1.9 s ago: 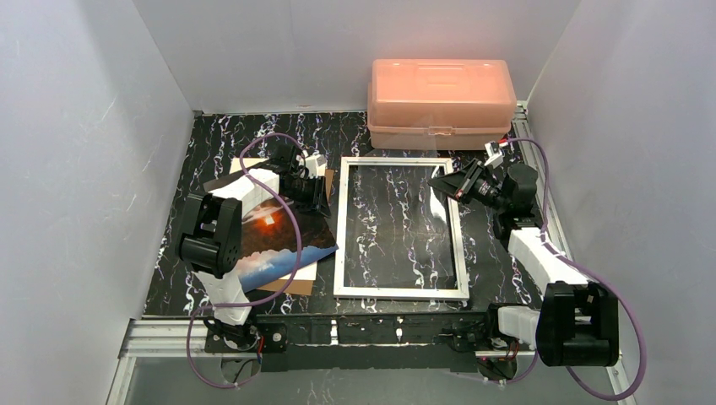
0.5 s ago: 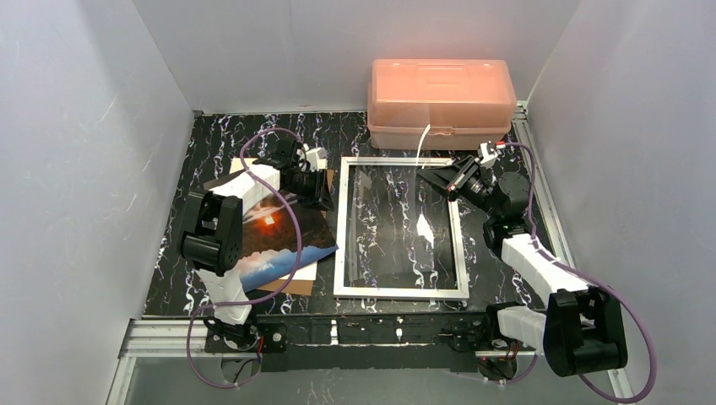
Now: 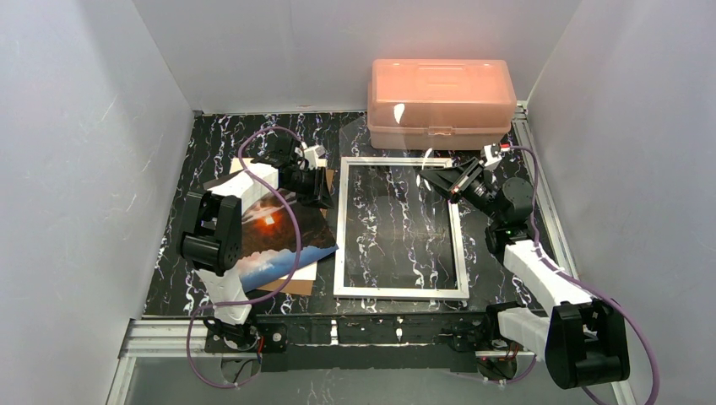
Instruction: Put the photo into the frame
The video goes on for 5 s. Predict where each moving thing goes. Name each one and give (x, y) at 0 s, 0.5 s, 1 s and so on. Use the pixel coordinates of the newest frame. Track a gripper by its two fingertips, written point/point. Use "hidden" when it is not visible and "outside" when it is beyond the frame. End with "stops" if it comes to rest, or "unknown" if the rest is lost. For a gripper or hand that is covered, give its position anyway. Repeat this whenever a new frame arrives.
clear plastic sheet: (390, 198) (392, 201) (392, 205) (392, 209) (391, 212) (390, 214) (389, 213) (388, 212) (388, 213) (389, 220) (389, 224)
robot's left gripper: (329, 207)/(334, 206) (320, 200)/(325, 198) (314, 197)/(323, 192) (313, 195)/(323, 191) (303, 190)/(312, 186) (295, 192)/(305, 190) (295, 198)/(305, 197) (310, 200)/(319, 202) stops
robot's right gripper: (423, 170)/(423, 170) (422, 170)/(422, 170) (423, 166)/(423, 166) (418, 177)/(418, 177) (417, 185)/(417, 185) (417, 193)/(417, 193) (419, 190)/(419, 190) (416, 186)/(416, 186) (416, 190)/(416, 190) (422, 201)/(422, 201) (428, 209)/(428, 209)

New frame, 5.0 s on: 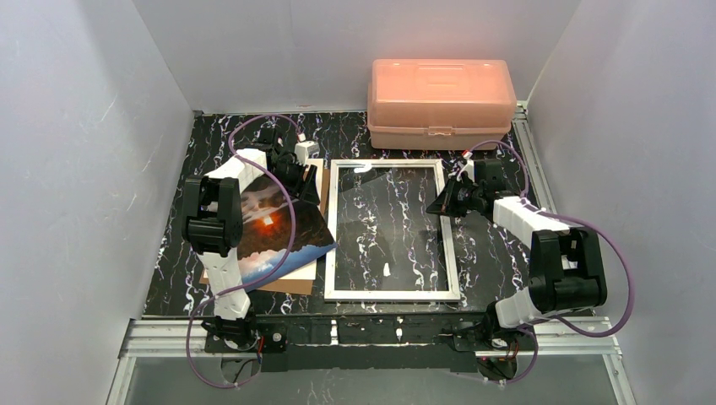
sunset photo: (270, 222) (270, 222) (270, 222) (270, 222) (270, 222) (270, 222) (269, 221) (268, 221) (264, 220) (257, 220) (253, 219)
cream mat board: (270, 218) (270, 218) (270, 218) (270, 218) (270, 218) (270, 218) (269, 218) (269, 218) (265, 218) (258, 217) (254, 217)
robot's left gripper: (311, 199)/(320, 202) (311, 200)/(319, 203) (311, 201)/(318, 203) (310, 201)/(318, 204) (309, 202)/(317, 205) (309, 202)/(316, 205) (309, 205)/(316, 208) (319, 213)/(324, 220) (323, 221)/(326, 230) (306, 223)/(309, 232) (313, 223)/(317, 233)
robot's right gripper: (428, 209)/(428, 209) (430, 216)/(435, 218) (430, 213)/(446, 218) (434, 198)/(449, 202) (431, 199)/(434, 200) (433, 219)/(441, 220) (426, 232)/(444, 234) (424, 256)/(444, 260) (426, 267)/(449, 272) stops

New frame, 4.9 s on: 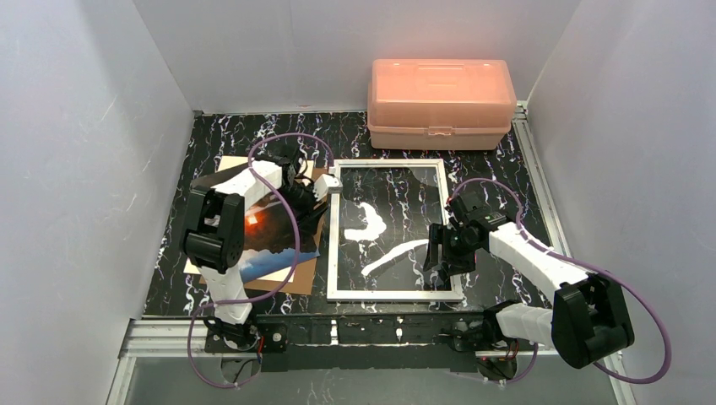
clear plastic sheet: (393, 227) (393, 227) (393, 227) (393, 226) (393, 225) (392, 220) (392, 219) (392, 220) (392, 217) (389, 211) (387, 205)
robot's left gripper: (311, 223)/(316, 233) (318, 228)/(322, 239) (323, 228)/(325, 240) (323, 228)/(326, 239) (323, 228)/(326, 239) (321, 228)/(325, 238) (320, 229)/(324, 239) (320, 228)/(324, 238) (320, 226)/(325, 236) (338, 201)/(344, 219) (360, 208)/(363, 238)
robot's right gripper: (425, 268)/(449, 273) (421, 272)/(446, 276) (421, 277)/(445, 281) (417, 275)/(438, 279) (423, 262)/(430, 263) (424, 241)/(424, 241) (426, 237)/(426, 237) (430, 241)/(430, 241) (427, 234)/(427, 234) (414, 219)/(414, 219) (403, 195)/(403, 195)

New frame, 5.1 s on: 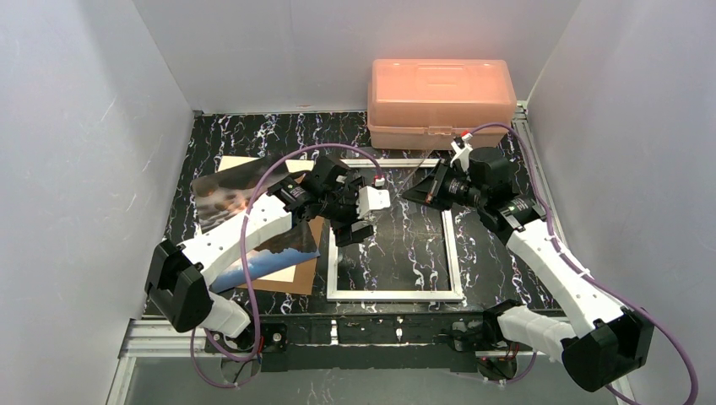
clear plastic sheet: (386, 204) (386, 203) (389, 208) (400, 218) (405, 221) (409, 223) (410, 222) (408, 215) (406, 191) (387, 194) (385, 204)
robot's left gripper: (359, 211)/(364, 240) (365, 220)/(371, 235) (364, 229)/(364, 229) (364, 237)/(364, 237) (364, 239)/(364, 239) (363, 242)/(363, 242) (363, 242)/(363, 242) (346, 202)/(363, 224) (307, 196)/(325, 198) (300, 195)/(316, 195) (300, 196)/(315, 198)
robot's right gripper: (405, 193)/(405, 193) (405, 190)/(405, 190) (405, 195)/(420, 206) (436, 201)/(455, 224) (452, 216)/(470, 240) (460, 201)/(472, 223) (449, 212)/(454, 222) (452, 191)/(452, 191) (439, 151)/(439, 151) (420, 165)/(420, 165) (414, 179)/(414, 179)

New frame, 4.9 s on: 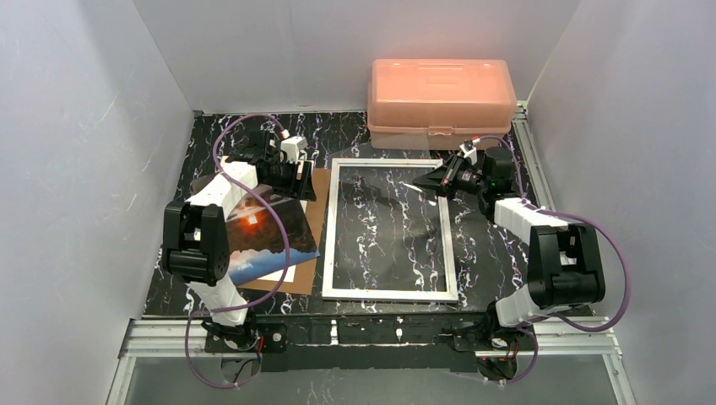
clear plastic sheet: (385, 207) (383, 185) (383, 201) (385, 212) (387, 220) (389, 219) stops
robot's left gripper: (300, 196)/(315, 197) (290, 197)/(305, 195) (284, 197)/(299, 194) (292, 198)/(307, 197) (305, 204)/(318, 205) (310, 205)/(321, 206) (316, 204)/(326, 204) (319, 207)/(327, 208) stops
robot's right gripper: (414, 180)/(414, 180) (403, 148)/(403, 148) (401, 172)/(401, 172) (403, 186)/(403, 186) (411, 199)/(411, 199) (418, 197)/(418, 197) (421, 194)/(421, 194) stops

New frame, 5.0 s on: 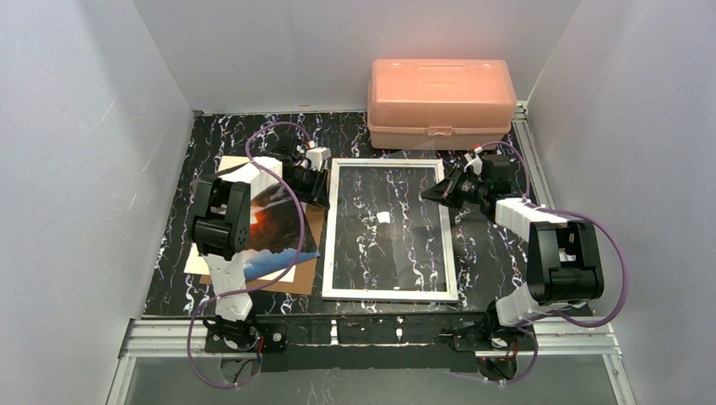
robot's right gripper: (424, 193)/(424, 193) (423, 191)/(423, 191) (422, 199)/(422, 199) (420, 193)/(420, 193) (407, 173)/(407, 173) (404, 173)/(404, 173) (407, 178)/(407, 178) (407, 185)/(407, 185) (414, 191)/(414, 191) stops

